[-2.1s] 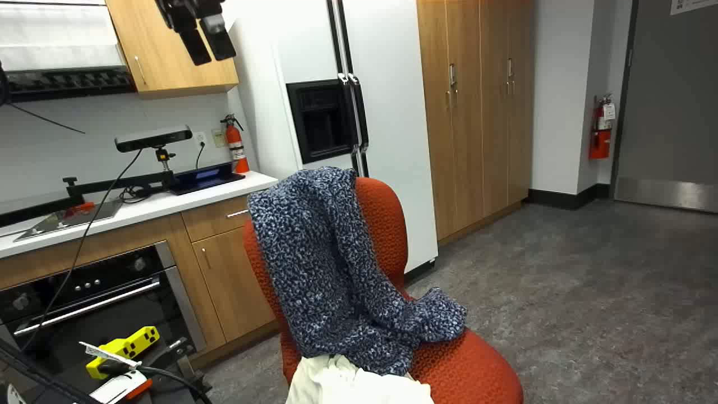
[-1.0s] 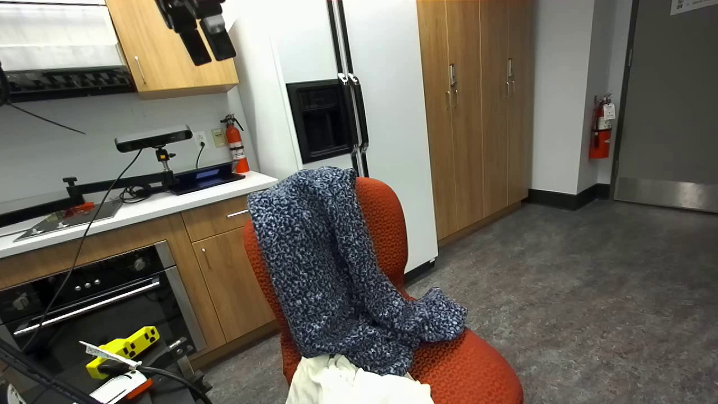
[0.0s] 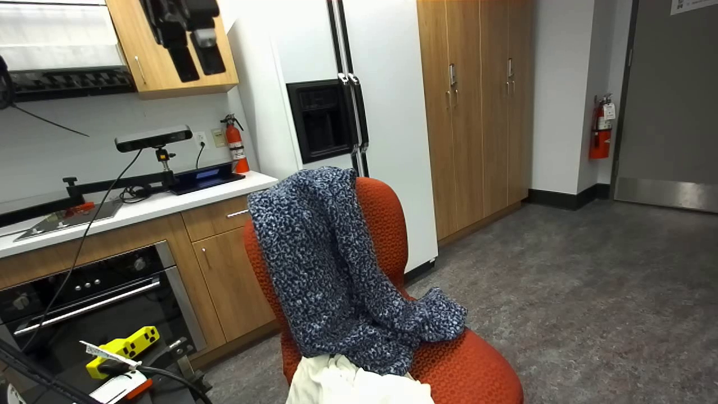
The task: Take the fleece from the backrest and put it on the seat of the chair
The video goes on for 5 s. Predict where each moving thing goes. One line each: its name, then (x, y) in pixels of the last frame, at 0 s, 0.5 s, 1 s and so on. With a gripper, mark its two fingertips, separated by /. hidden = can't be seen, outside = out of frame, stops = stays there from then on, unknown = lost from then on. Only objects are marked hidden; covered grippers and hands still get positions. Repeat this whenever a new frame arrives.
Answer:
gripper: (217, 73)/(195, 82) (258, 112)/(230, 117) (256, 108)/(228, 113) (256, 108)/(228, 113) (280, 115)/(248, 119) (373, 177)/(326, 172) (374, 198)/(336, 189) (345, 194)/(312, 183) (337, 199)/(309, 185) (325, 202)/(299, 186) (324, 202)/(299, 186)

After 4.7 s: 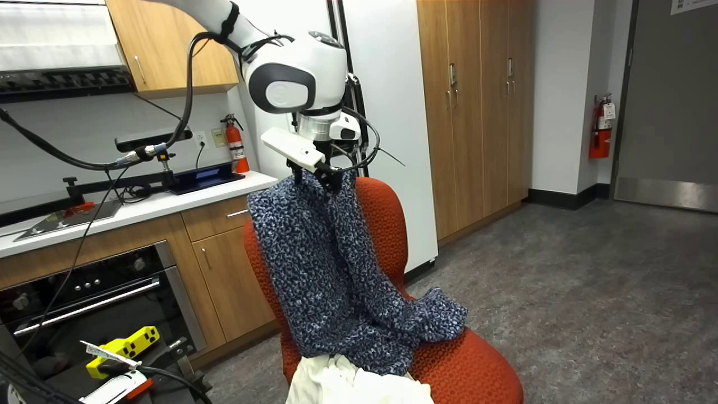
blue speckled fleece: (337, 275) (337, 275) (337, 275) (337, 275) (338, 274) (344, 276) (350, 275) (353, 269) (357, 266) (353, 268) (336, 269)
cream white cloth: (355, 388) (355, 388) (355, 388) (354, 388) (353, 387) (346, 384) (339, 381) (335, 377) (332, 375) stops
gripper: (325, 202)/(299, 186) (321, 204)/(296, 186) (321, 204)/(296, 186) (317, 196)/(291, 180) (305, 196)/(284, 184) (307, 193)/(299, 189) (313, 181)/(312, 181) (311, 159)/(311, 159) (323, 155)/(323, 155) (319, 170)/(319, 170) (280, 171)/(280, 171)

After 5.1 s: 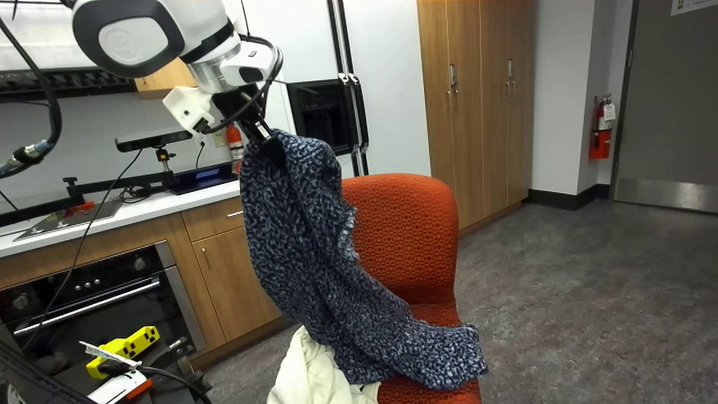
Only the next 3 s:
blue speckled fleece: (331, 269) (328, 250) (370, 292) (381, 324) (387, 343) stops
gripper: (274, 163)/(274, 163) (273, 119)/(273, 119) (352, 157)/(341, 150) (348, 186)/(321, 169) (331, 196)/(300, 184) (323, 198)/(291, 194) (318, 198)/(286, 194)

